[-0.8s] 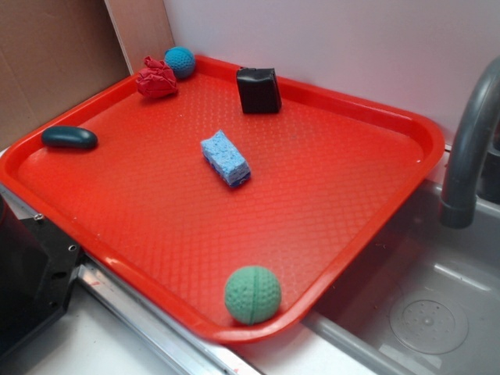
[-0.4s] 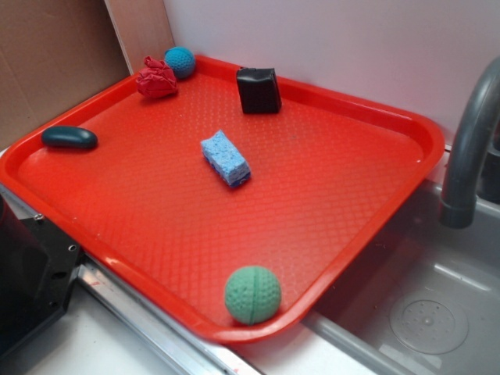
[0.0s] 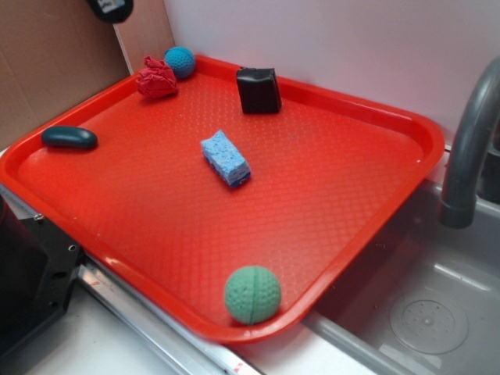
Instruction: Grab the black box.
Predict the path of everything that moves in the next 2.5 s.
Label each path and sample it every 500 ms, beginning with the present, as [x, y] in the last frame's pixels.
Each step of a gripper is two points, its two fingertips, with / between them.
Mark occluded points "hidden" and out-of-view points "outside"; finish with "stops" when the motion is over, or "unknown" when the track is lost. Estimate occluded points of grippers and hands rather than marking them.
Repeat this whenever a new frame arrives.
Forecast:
robot's right gripper: outside/[121, 13] outside/[136, 12] [179, 41]/[197, 68] [232, 50]/[241, 79] [251, 68]/[256, 100] [257, 91]/[261, 114]

